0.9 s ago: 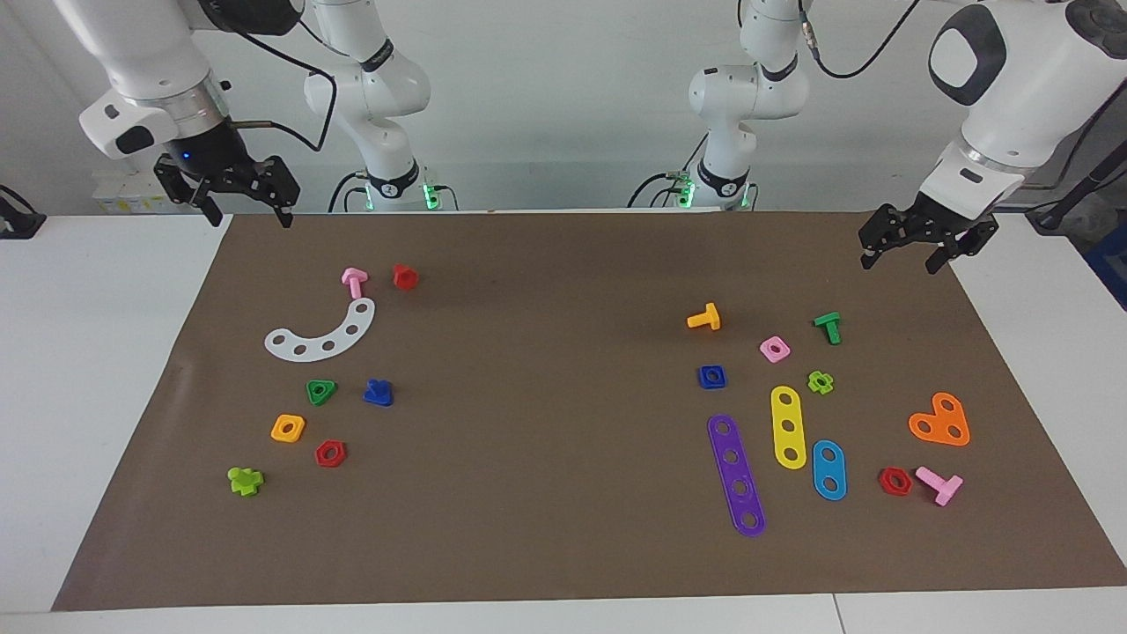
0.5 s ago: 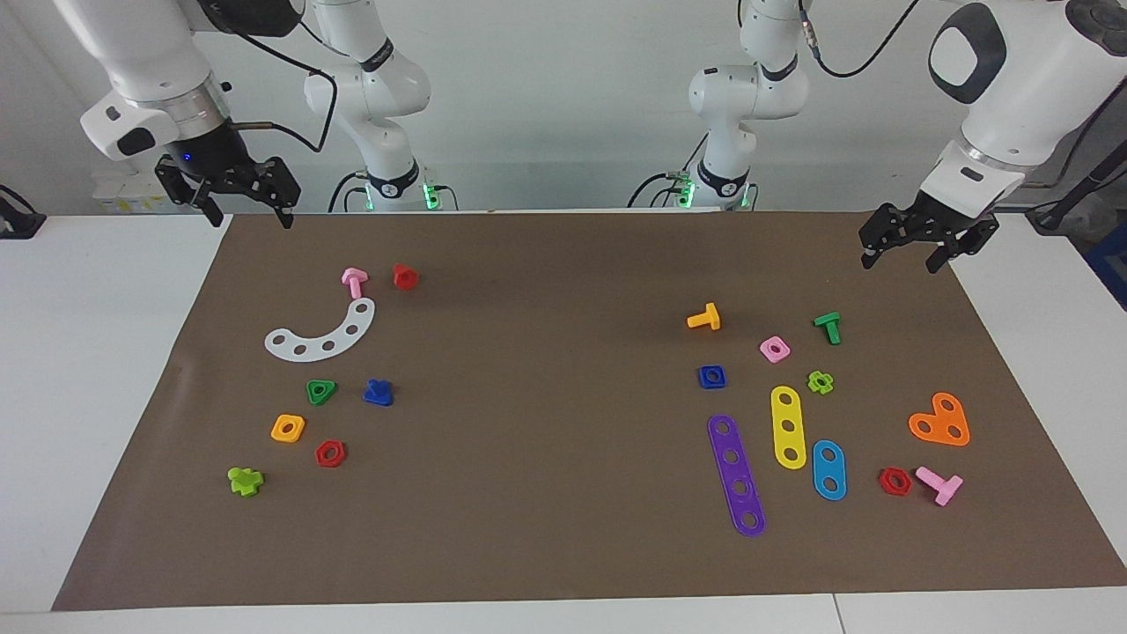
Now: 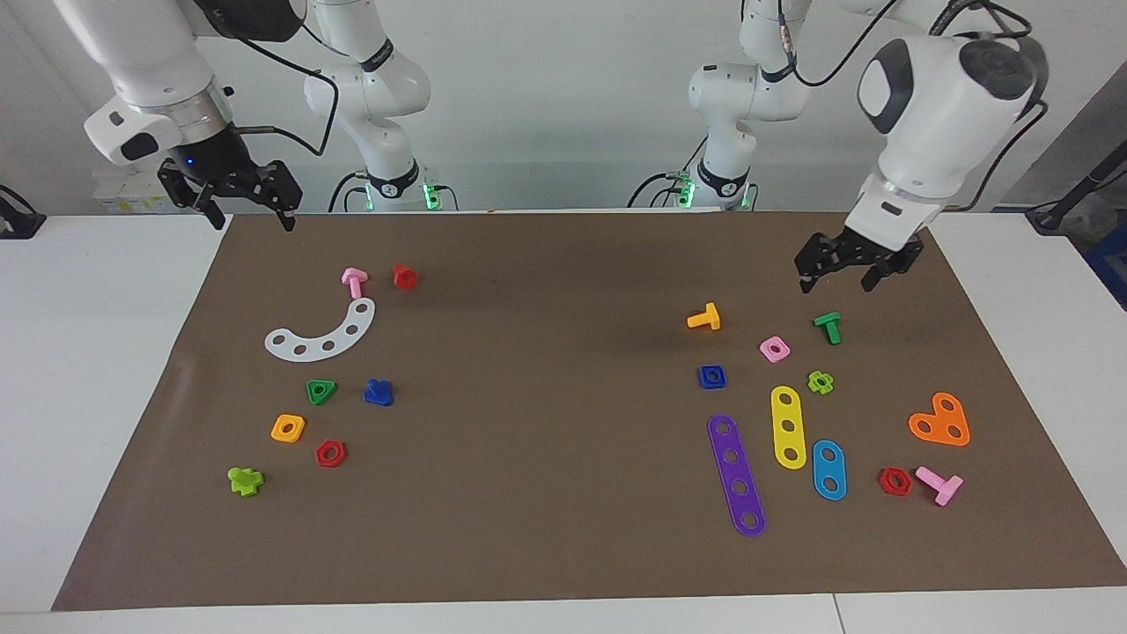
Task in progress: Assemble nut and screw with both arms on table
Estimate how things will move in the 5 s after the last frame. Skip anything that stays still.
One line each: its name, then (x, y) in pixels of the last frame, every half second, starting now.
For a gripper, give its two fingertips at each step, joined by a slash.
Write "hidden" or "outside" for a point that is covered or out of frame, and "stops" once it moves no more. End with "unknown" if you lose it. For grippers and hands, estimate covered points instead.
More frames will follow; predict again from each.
blue screw: (379, 393) (379, 393) (379, 393) (379, 393) (379, 393) (379, 393) (380, 388) (466, 381) (562, 374) (601, 384) (605, 389)
robot's left gripper: (796, 295)/(852, 292) (723, 365)/(770, 362) (702, 379)/(741, 377) (699, 381)/(733, 379) (702, 378)/(724, 377) (702, 378)/(725, 377) (708, 377)/(731, 376) (708, 378)/(731, 376) (708, 379)/(731, 376) stops
robot's right gripper: (222, 226)/(288, 228) (297, 308)/(358, 303) (344, 393)/(397, 380) (363, 398)/(395, 388) (366, 394)/(389, 387) (372, 392)/(382, 389) (372, 387)/(383, 385) (477, 360)/(488, 359) (561, 370)/(572, 369) (603, 383)/(613, 382) (596, 383)/(619, 381)

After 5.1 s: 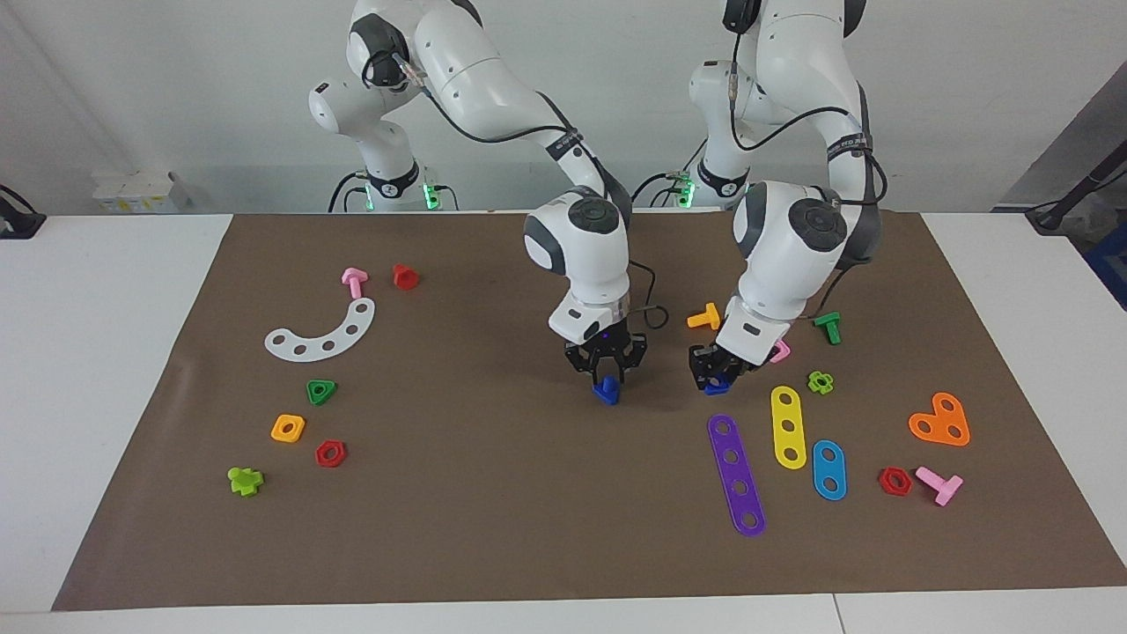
blue square nut: (717, 384) (698, 386) (638, 385) (609, 380) stops
robot's left gripper: (701, 386)/(725, 382) (667, 391)/(690, 386) (616, 386)/(639, 379) (605, 384)/(627, 377) (597, 381)/(618, 375) (598, 385)/(620, 378) (590, 387)/(634, 374) (673, 391)/(719, 375) (805, 358)/(855, 355) (859, 306)/(915, 305) (883, 254)/(943, 252)
robot's right gripper: (592, 383)/(622, 380) (533, 366)/(586, 368) (376, 337)/(435, 341) (256, 278)/(317, 282) (218, 244)/(275, 251) (187, 228)/(248, 233) (185, 215)/(250, 220) (213, 220)/(279, 222) (217, 217)/(281, 220) (218, 214)/(281, 217) (212, 222)/(276, 226)

